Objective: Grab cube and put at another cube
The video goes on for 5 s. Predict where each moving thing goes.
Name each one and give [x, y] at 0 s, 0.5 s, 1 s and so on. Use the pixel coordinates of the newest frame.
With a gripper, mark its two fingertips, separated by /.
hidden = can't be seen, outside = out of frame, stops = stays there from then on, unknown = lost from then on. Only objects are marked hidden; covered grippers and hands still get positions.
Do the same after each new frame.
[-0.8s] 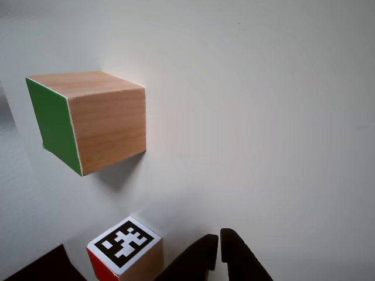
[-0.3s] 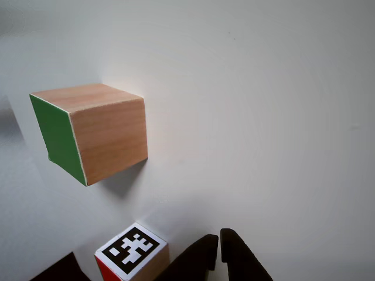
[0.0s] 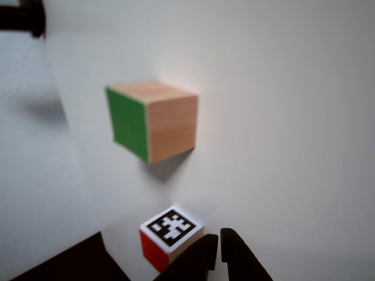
wooden cube with green face: [153, 119] [191, 119] [160, 144] [136, 171] [123, 201] [121, 222] [136, 234] [152, 243] [161, 245] stops
black robot gripper: [215, 235]/[224, 229] [82, 231]/[225, 227] [39, 243]/[225, 226] [8, 251]/[226, 226] [1, 254]/[226, 226] [15, 250]/[226, 226] [50, 241]/[226, 226] [80, 235]/[226, 226] [94, 234]/[226, 226] stops

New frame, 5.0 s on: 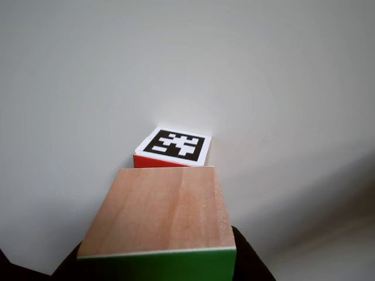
wooden cube with green face: [161, 244] [161, 244] [161, 244] [161, 244] [151, 226] [146, 182] [174, 162] [183, 223] [125, 274] [81, 280] [71, 280]
black robot gripper: [96, 234]/[227, 226] [96, 234]/[227, 226] [96, 234]/[227, 226] [96, 234]/[227, 226] [70, 235]/[226, 225] [47, 238]/[226, 225] [39, 240]/[226, 225] [107, 237]/[225, 227] [208, 233]/[224, 229] [214, 235]/[224, 229] [214, 235]/[224, 229]

